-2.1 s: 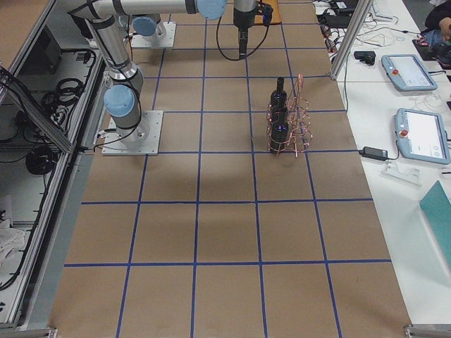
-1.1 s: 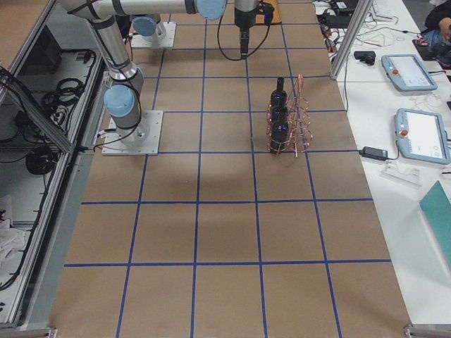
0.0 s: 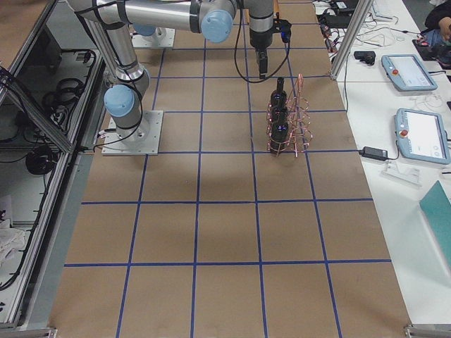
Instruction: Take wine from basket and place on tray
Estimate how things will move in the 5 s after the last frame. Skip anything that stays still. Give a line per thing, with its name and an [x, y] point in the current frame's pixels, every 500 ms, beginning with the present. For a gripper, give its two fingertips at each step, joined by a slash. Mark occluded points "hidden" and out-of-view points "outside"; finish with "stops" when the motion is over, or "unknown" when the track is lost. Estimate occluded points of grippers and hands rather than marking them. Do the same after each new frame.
robot's right gripper: [260, 62]/[262, 78] [270, 76]/[273, 90] [275, 86]/[278, 99] [277, 91]/[279, 103] [279, 95]/[281, 106] [279, 97]/[281, 106] [281, 98]/[283, 104] stops

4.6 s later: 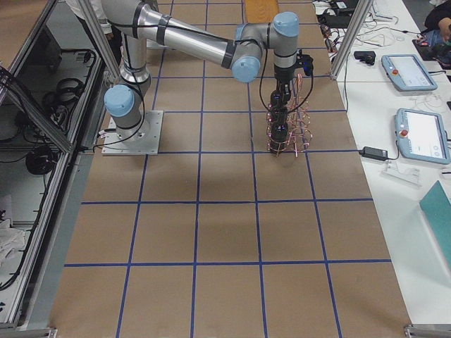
dark wine bottle: [279, 117] [281, 114] [281, 114] [281, 115] [281, 116] [281, 116] [281, 116] [283, 112] [274, 99] [266, 84] [257, 69]
robot's right gripper: [283, 99]/[284, 104] [285, 97]/[286, 102] [286, 97]/[287, 102] [285, 98]/[287, 103] [285, 96]/[287, 105] [284, 96]/[287, 106] [286, 98]/[287, 104] [286, 96]/[288, 101] [280, 78]/[282, 83] [267, 61]/[268, 66] [260, 49]/[261, 55]

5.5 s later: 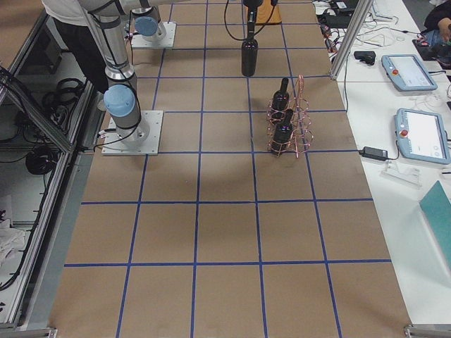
dark wine bottle: [249, 54] [241, 52] [233, 50] [225, 48] stops
robot's left gripper: outside outside outside outside outside outside outside outside/[231, 4] [221, 11]/[223, 22] [222, 18]/[224, 29] [222, 20]/[224, 31]
robot's right gripper: [253, 33]/[252, 38] [241, 26]/[239, 30] [228, 27]/[227, 31] [227, 29]/[225, 33] [228, 27]/[225, 34] [235, 23]/[232, 35] [250, 33]/[248, 46] [259, 47]/[260, 61] [254, 47]/[254, 61] [251, 47]/[253, 61] [247, 47]/[249, 62]

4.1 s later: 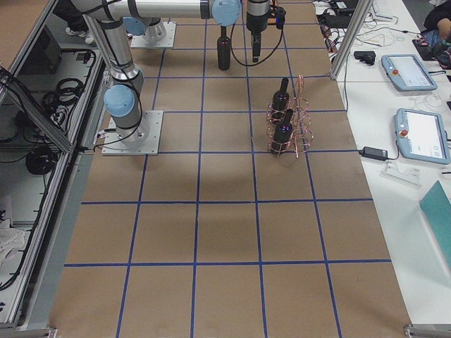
dark wine bottle: [223, 50] [223, 50] [223, 50] [223, 50] [223, 50] [223, 50] [228, 45] [236, 36] [254, 19] [263, 11] [265, 12]
robot's left gripper: [221, 13]/[222, 23] [222, 19]/[224, 29] [222, 21]/[224, 31] [224, 24]/[225, 33] [223, 28]/[223, 33] [222, 29]/[222, 33] [222, 28]/[223, 32] [234, 13]/[234, 16] outside outside outside

